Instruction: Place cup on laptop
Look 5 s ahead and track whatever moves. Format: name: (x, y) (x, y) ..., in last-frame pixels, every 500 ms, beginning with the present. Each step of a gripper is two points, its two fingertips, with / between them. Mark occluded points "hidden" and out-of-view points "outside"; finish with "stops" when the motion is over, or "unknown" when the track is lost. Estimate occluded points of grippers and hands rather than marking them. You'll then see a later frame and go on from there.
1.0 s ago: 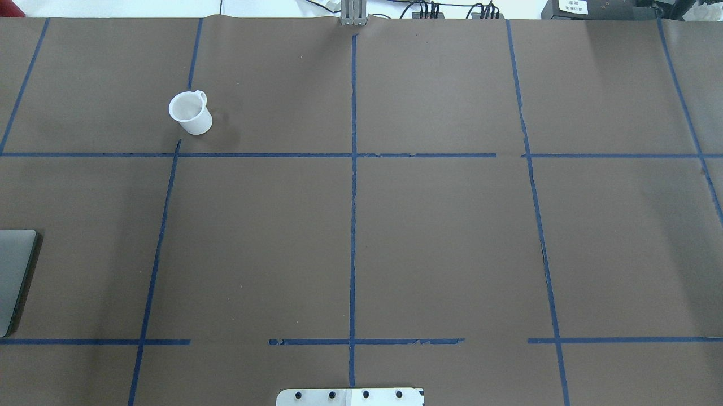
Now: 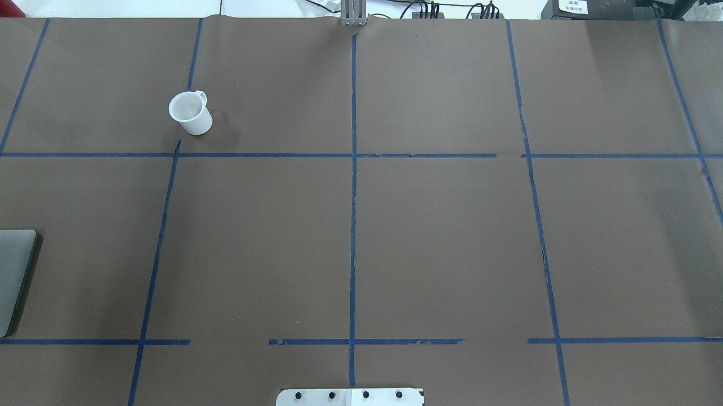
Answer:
white cup: (191, 113) (191, 113) (191, 113) (191, 113) (191, 113) (185, 110) (159, 99) (133, 87) (110, 77) hidden hidden
black gripper: outside outside (34, 42)/(82, 49) (116, 49)/(161, 52) (157, 75)/(195, 79) (181, 94)/(212, 100) (159, 82)/(181, 85) (137, 69)/(150, 71) (117, 58)/(123, 59) outside outside

